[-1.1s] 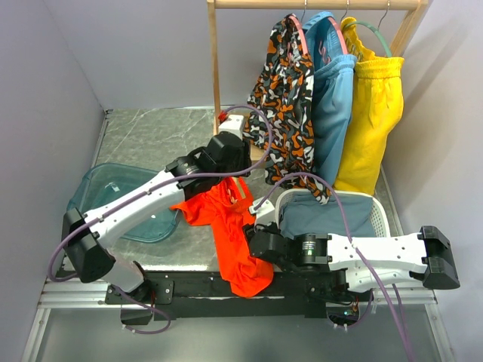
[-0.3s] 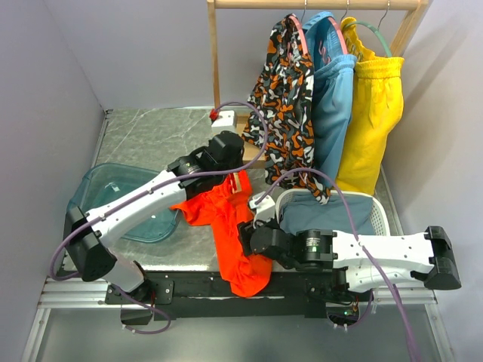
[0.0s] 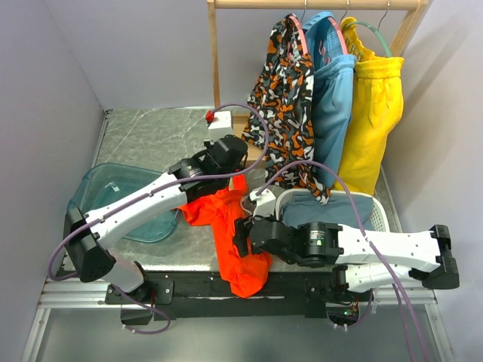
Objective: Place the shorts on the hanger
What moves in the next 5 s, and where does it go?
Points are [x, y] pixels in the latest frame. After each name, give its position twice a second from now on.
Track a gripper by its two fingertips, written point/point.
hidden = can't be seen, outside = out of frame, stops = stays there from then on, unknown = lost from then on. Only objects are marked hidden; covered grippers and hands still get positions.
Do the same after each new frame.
orange shorts: [229, 228] [229, 228] [229, 226] [228, 214] [228, 193] [247, 156] [254, 127] [250, 112] [249, 105] stops
pale yellow hanger: [234, 192] [235, 192] [237, 187] [242, 171] [248, 140] [268, 92] [269, 60] [258, 42] [254, 35] stops
robot's left gripper: [229, 152]/[229, 152] [231, 149]/[231, 149] [231, 143]/[237, 142] [217, 137]/[244, 135] [184, 118]/[212, 112] [174, 120]/[200, 114] [177, 128]/[203, 123] [178, 136]/[204, 131] [180, 140]/[207, 136] [192, 151]/[222, 148] [203, 183]/[230, 182]
robot's right gripper: [234, 239]/[254, 230] [237, 242]/[246, 239] [246, 235]/[249, 235] [256, 227]/[259, 226] [262, 202]/[264, 201] [271, 156]/[274, 156] [275, 132]/[278, 131] [262, 105]/[265, 105] [255, 102]/[258, 102] [246, 104]/[272, 104] [254, 173]/[279, 170]

